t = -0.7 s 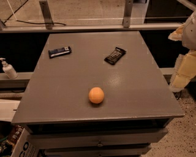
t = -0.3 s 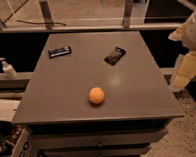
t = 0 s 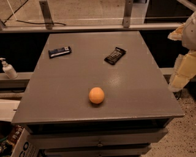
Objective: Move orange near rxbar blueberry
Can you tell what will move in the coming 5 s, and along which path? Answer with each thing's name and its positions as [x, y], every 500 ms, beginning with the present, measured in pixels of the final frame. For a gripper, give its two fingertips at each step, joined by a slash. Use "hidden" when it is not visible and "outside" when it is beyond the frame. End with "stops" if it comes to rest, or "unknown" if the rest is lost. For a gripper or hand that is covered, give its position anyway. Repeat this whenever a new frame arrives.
orange: [96, 95] [96, 95] [96, 95] [96, 95] [96, 95] [96, 95] [96, 95] [96, 96] [96, 97] [95, 91] [93, 72]
white gripper with yellow fingers: [168, 37]/[171, 89] [157, 49]/[156, 98] [143, 57]/[140, 104] [127, 63]/[122, 108] [110, 68]/[104, 113] [109, 70]/[104, 115] [108, 75]/[104, 121] [104, 79]/[99, 118] [96, 89]/[92, 109] [95, 83]/[91, 100] [94, 66]/[89, 80]

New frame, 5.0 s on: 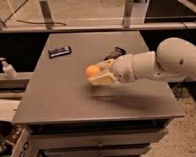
orange: [93, 72] [91, 71] [88, 69] [83, 66] [75, 61] [70, 54] [67, 53] stops
white gripper with yellow fingers: [94, 66]/[89, 80] [91, 64]/[86, 79] [89, 62]/[84, 77] [84, 59]/[80, 74] [76, 54]/[71, 68] [71, 49]/[66, 60] [69, 48]/[64, 59] [68, 48]/[62, 59] [68, 49]/[62, 60] [68, 48]/[62, 61] [70, 46]/[60, 65]

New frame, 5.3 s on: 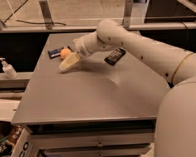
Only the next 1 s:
white gripper with yellow fingers: [73, 40]/[60, 68] [77, 35]/[65, 64] [88, 29]/[77, 58]

